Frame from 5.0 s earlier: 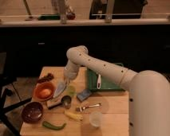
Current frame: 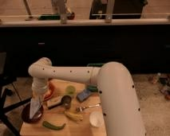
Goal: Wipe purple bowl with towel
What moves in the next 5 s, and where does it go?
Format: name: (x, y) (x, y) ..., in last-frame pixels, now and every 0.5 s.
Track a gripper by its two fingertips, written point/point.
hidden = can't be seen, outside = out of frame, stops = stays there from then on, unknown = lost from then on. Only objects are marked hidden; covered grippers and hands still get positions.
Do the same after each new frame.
light blue towel: (35, 107) (34, 109) (33, 111) (32, 113) (31, 115) (30, 117) (29, 119) (28, 121) (28, 122) stops
robot gripper: (35, 104)/(39, 104) (35, 106)/(38, 106) (34, 108)/(38, 108) (33, 110)/(37, 110) (32, 112)/(36, 112) (32, 114)/(35, 114) (31, 115)/(34, 116) (30, 117)/(34, 118) (30, 119)/(33, 119) (30, 119)/(34, 119) (32, 118)/(35, 119)

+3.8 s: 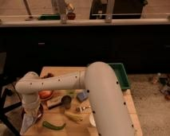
light blue towel: (28, 122) (28, 123) (29, 123) (30, 120) (30, 116) (25, 119) (23, 121) (28, 121) (32, 117) (30, 115) (26, 116)
robot gripper: (30, 119)/(33, 119) (29, 119)/(33, 120) (31, 118)/(35, 119) (32, 115)/(36, 116) (32, 112)/(36, 112) (28, 113)/(31, 114) (25, 115)/(28, 115) (30, 115)/(33, 116) (34, 112)/(37, 112) (32, 109)/(35, 110) (27, 111)/(31, 111)

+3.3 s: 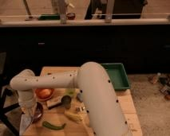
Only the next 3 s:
light blue towel: (26, 123) (31, 119) (31, 115) (26, 116) (27, 117) (29, 119) (31, 119)
robot gripper: (28, 116)/(31, 117) (33, 113)/(37, 113) (33, 110)/(37, 110) (28, 110)/(32, 111) (28, 112)/(32, 112) (31, 113)/(34, 113) (32, 113)/(35, 113)

